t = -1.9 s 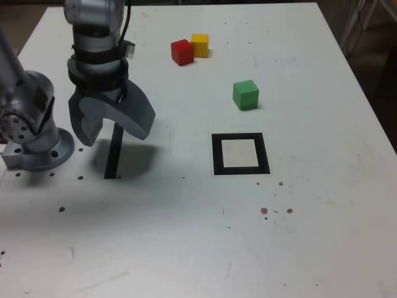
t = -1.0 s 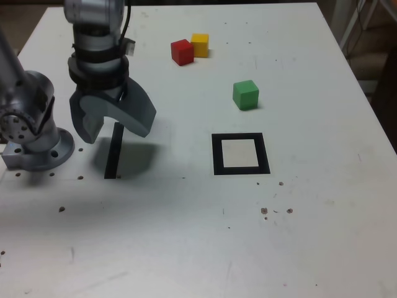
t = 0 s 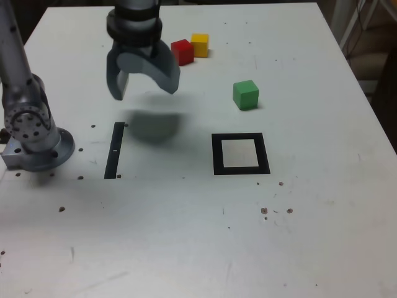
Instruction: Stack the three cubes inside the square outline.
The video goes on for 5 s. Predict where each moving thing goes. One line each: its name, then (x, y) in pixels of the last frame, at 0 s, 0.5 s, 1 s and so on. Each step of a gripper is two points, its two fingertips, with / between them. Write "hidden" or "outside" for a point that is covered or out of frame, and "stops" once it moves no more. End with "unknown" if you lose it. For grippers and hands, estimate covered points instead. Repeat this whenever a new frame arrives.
red cube: (182, 52) (182, 52) (182, 52) (182, 52) (182, 52) (182, 52) (180, 53) (181, 55) (184, 56) (184, 70) (185, 86)
gripper: (173, 105)/(124, 95) (183, 85)/(137, 74) (187, 71)/(144, 58) (187, 74)/(149, 57) (195, 78)/(158, 62) (196, 78)/(165, 65) (179, 74)/(165, 67) (184, 75)/(169, 68) (185, 76)/(169, 69) (183, 95)/(166, 87) (188, 114)/(172, 104)

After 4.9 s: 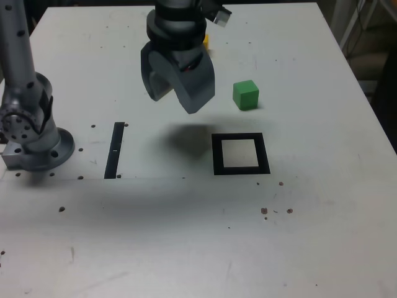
red cube: (185, 86) hidden hidden hidden hidden (239, 150) stops
gripper: (186, 112)/(170, 102) (195, 131)/(178, 119) (211, 154)/(194, 142) (226, 170)/(208, 158) (251, 188)/(211, 159) (255, 191)/(210, 159) (251, 169)/(205, 140) (232, 123)/(185, 101) (220, 75)/(175, 60) (219, 53)/(177, 39) (219, 52)/(181, 38)

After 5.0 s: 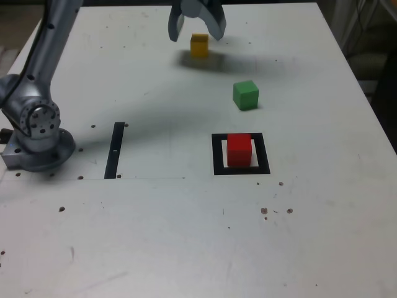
yellow cube: (199, 45) (199, 45) (199, 46) (200, 47) (201, 48) (202, 49) (206, 60) (211, 78) (217, 96) (224, 110) (232, 122)
gripper: (219, 52)/(181, 38) (215, 59)/(187, 49) (204, 56)/(191, 51) (204, 55)/(192, 50) (208, 53)/(195, 48) (209, 58)/(194, 52) (211, 72)/(195, 66) (217, 89)/(199, 83) (224, 110)/(204, 104) (232, 129)/(212, 123) (240, 139)/(221, 133)

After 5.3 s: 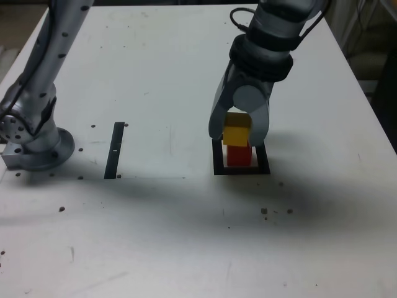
green cube: hidden hidden hidden (246, 95) (246, 95) (246, 95) (247, 95) (249, 95) (246, 92) (242, 89) (240, 89)
gripper: (242, 144)/(223, 137) (278, 152)/(225, 133) (273, 147)/(220, 129) (258, 106)/(206, 92) (270, 95)/(222, 84) (273, 103)/(231, 94) (249, 105)/(236, 102) (249, 105)/(236, 102) (247, 96)/(234, 93) (251, 84)/(235, 81) (244, 104)/(227, 100)

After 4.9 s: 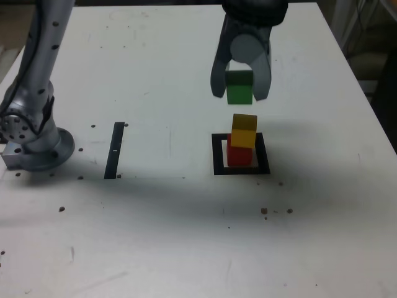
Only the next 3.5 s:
green cube: (239, 87) (242, 97) (245, 107) (247, 115) stops
gripper: (245, 99)/(228, 94) (244, 116)/(226, 112) (263, 127)/(231, 118) (286, 132)/(229, 116) (273, 103)/(213, 92) (212, 106)/(154, 96) (161, 129)/(105, 118) (138, 152)/(85, 140)

